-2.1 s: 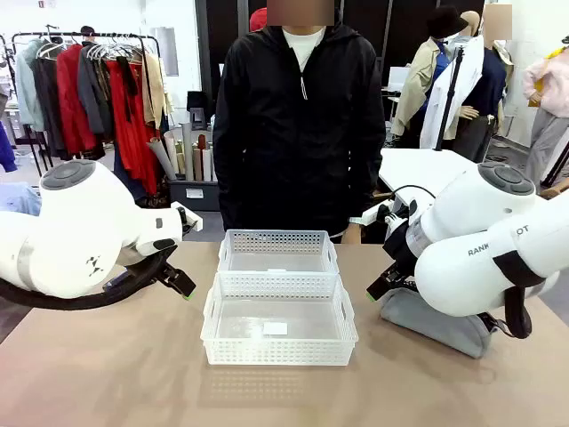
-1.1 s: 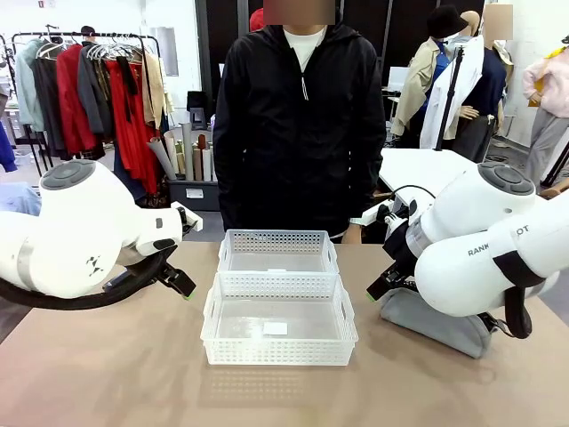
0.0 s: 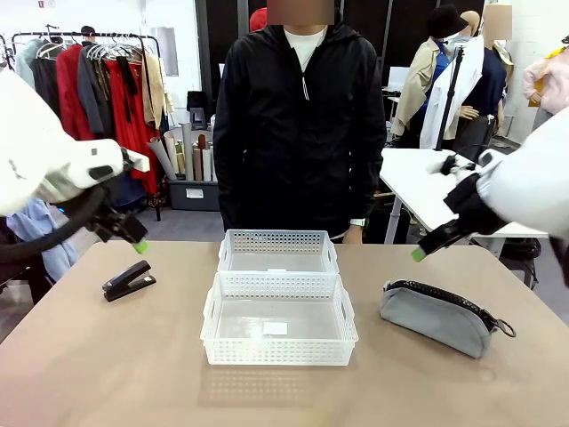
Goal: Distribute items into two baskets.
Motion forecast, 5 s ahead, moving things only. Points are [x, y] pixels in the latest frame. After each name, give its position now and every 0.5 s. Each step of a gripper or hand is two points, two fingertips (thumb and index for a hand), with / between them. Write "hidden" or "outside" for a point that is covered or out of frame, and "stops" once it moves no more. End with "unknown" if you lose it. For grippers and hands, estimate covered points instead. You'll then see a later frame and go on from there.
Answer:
hand on the right: [343, 250]/[350, 259] [344, 249]/[351, 258] [346, 246]/[353, 255] [341, 211]/[341, 219] [351, 145]/[354, 154] [381, 181]/[412, 191] [375, 220]/[407, 240] [372, 218]/[405, 236] [372, 218]/[405, 236] [374, 219]/[407, 239] [375, 221]/[409, 241]
robot's left gripper: [143, 247]/[110, 237] [95, 221]/[69, 219] [76, 226]/[57, 227] [58, 217]/[43, 215] [61, 214]/[47, 210] stops
robot's right gripper: [442, 246]/[415, 256] [476, 232]/[456, 233] [503, 222]/[487, 219] [519, 217]/[505, 212] [522, 214]/[509, 211] [522, 215]/[509, 212] [523, 215]/[509, 212] [523, 215]/[509, 212] [511, 214]/[496, 213] [487, 210]/[476, 219] [473, 220]/[471, 239]

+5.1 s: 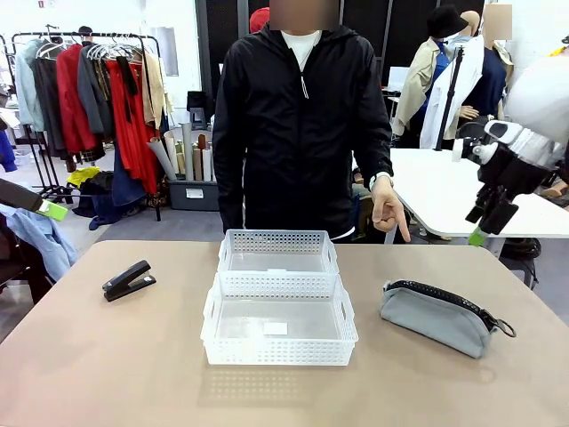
gray zippered pencil case: [437, 318] [437, 318] [437, 318] [437, 318] [437, 318] [438, 318] [439, 318] [441, 312] [444, 303] [448, 294] [465, 263]
hand on the right: [375, 222]/[409, 241] [376, 223]/[409, 242] [377, 224]/[409, 243] [377, 224]/[409, 244] [376, 224]/[407, 245] [368, 227]/[393, 244] [350, 233]/[359, 243] [343, 239]/[347, 246] [343, 244]/[349, 251] [344, 249]/[350, 257] [345, 251]/[352, 260]
robot's right gripper: [469, 224]/[470, 244] [462, 244]/[468, 267] [453, 269]/[459, 295] [442, 287]/[448, 313] [439, 297]/[445, 323] [441, 300]/[445, 325] [439, 309]/[441, 322] [441, 316]/[441, 318] [441, 315]/[441, 317] [442, 308]/[442, 310] [468, 257]/[467, 258]

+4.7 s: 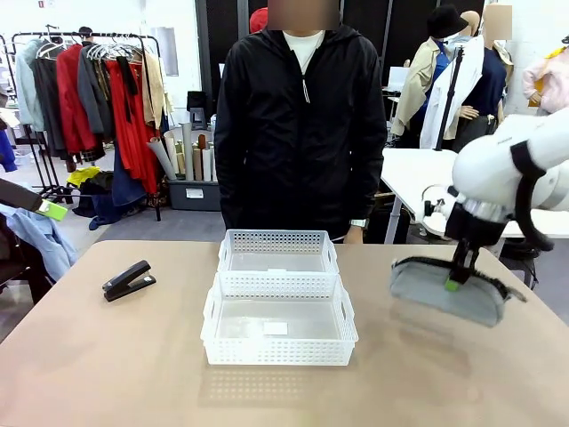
gray zippered pencil case: [449, 290] [476, 245] [496, 226] [495, 229] [495, 229] [495, 229] [495, 229] [495, 229] [495, 229] [492, 228] [474, 224]
hand on the left: outside outside outside outside [290, 193]/[293, 198] [298, 186]/[289, 192] [297, 200]/[282, 211] [295, 205]/[280, 218] [294, 207]/[278, 220] stops
robot's right gripper: [449, 288]/[449, 290] [478, 244]/[477, 245] [500, 226]/[498, 227] [499, 229]/[497, 229] [499, 229]/[497, 229] [499, 229]/[497, 229] [499, 229]/[497, 229] [499, 229]/[497, 229] [499, 229]/[497, 229] [499, 229]/[497, 229] [489, 226]/[487, 227]

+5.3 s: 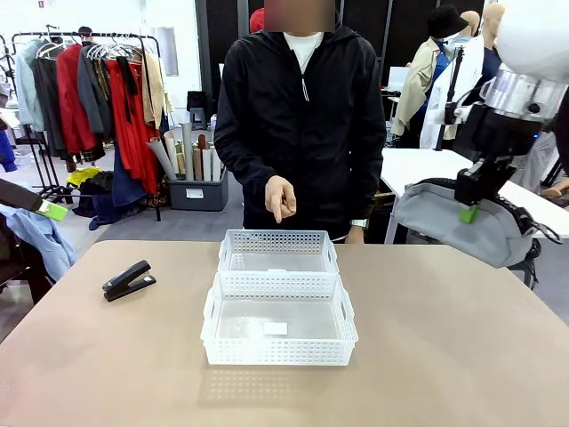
gray zippered pencil case: [463, 222] [435, 221] [405, 225] [373, 231] [342, 243] [366, 251] [413, 258] [458, 267] stops
hand on the left: [293, 210]/[278, 222] [295, 210]/[280, 222] [296, 211]/[281, 223] [294, 209]/[281, 217] [307, 201]/[289, 188] [313, 201]/[290, 177] [312, 200]/[291, 178] [312, 197]/[293, 177] [317, 197]/[300, 177] [312, 179]/[298, 159] [302, 142]/[295, 131]
robot's right gripper: [464, 220]/[462, 221] [439, 219]/[437, 220] [408, 221]/[408, 223] [379, 229]/[379, 231] [345, 237]/[345, 239] [351, 248]/[352, 250] [455, 264]/[456, 266] stops

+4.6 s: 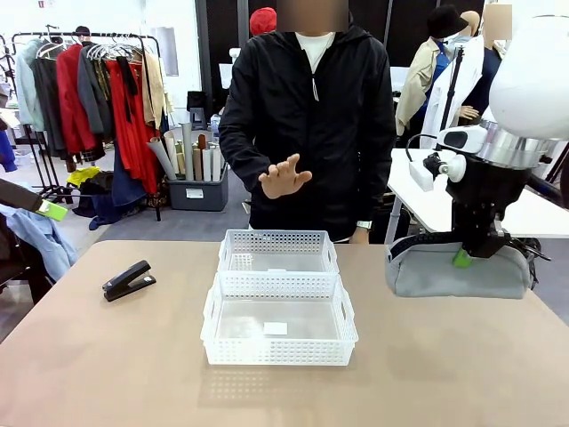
gray zippered pencil case: [458, 267] [458, 267] [458, 267] [458, 267] [454, 263] [432, 242] [393, 224] [355, 216] [319, 211] [300, 214] [286, 222]
hand on the left: [311, 175]/[298, 155] [300, 133]/[294, 125] [295, 169]/[284, 179] [291, 197]/[276, 221] [291, 196]/[277, 220] [292, 195]/[278, 220] [294, 194]/[279, 219] [296, 193]/[281, 217] [299, 192]/[282, 216] [297, 191]/[281, 215] [293, 190]/[277, 211]
robot's right gripper: [457, 264]/[459, 266] [457, 264]/[459, 266] [457, 264]/[459, 266] [457, 264]/[459, 266] [457, 264]/[458, 266] [436, 243]/[437, 245] [393, 216]/[394, 217] [358, 201]/[359, 202] [323, 210]/[324, 212] [304, 211]/[305, 212] [288, 217]/[288, 218]

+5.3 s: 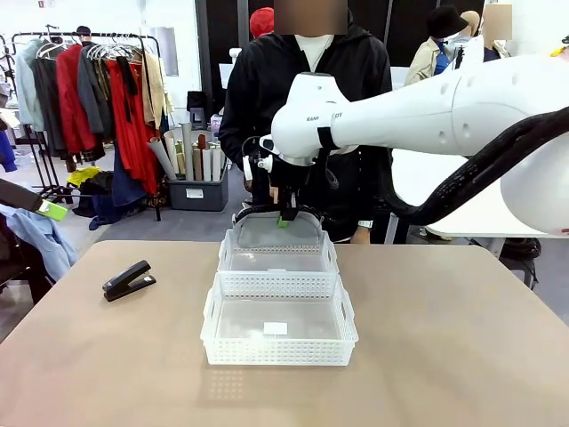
gray zippered pencil case: [278, 227] [275, 241] [276, 252] [278, 256] stops
hand on the left: [290, 189]/[274, 209] outside outside [277, 196]/[267, 210] outside outside outside outside outside outside outside
robot's right gripper: [282, 224]/[283, 226] [278, 238]/[278, 240] [280, 250]/[280, 251] [282, 254]/[282, 256] [282, 250]/[283, 258] [284, 236]/[286, 254] [287, 222]/[288, 240] [287, 223]/[288, 242] [287, 224]/[288, 242] [290, 220]/[291, 238] [332, 201]/[327, 214]

